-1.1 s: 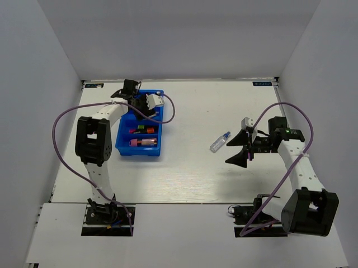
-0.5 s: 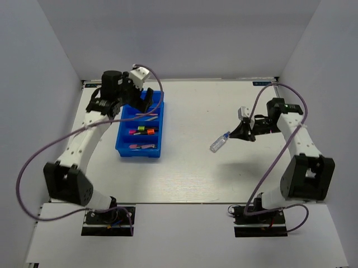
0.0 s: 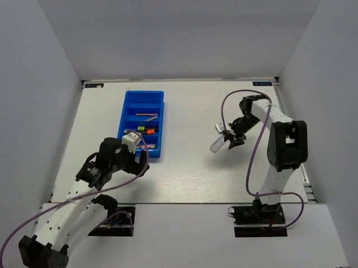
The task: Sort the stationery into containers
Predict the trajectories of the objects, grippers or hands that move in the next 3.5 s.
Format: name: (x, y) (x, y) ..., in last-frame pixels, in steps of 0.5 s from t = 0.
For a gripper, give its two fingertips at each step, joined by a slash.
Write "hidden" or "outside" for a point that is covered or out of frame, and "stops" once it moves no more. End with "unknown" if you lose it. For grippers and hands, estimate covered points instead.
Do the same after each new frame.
robot's left gripper: (133, 159)/(149, 166) (130, 160)/(146, 167) (129, 160)/(145, 167) (122, 157)/(139, 161) (115, 155)/(134, 157) stops
robot's right gripper: (229, 149)/(225, 142) (224, 150)/(216, 141) (219, 147)/(216, 144) (196, 121)/(194, 115) (148, 106)/(148, 100) (141, 100)/(142, 94) stops

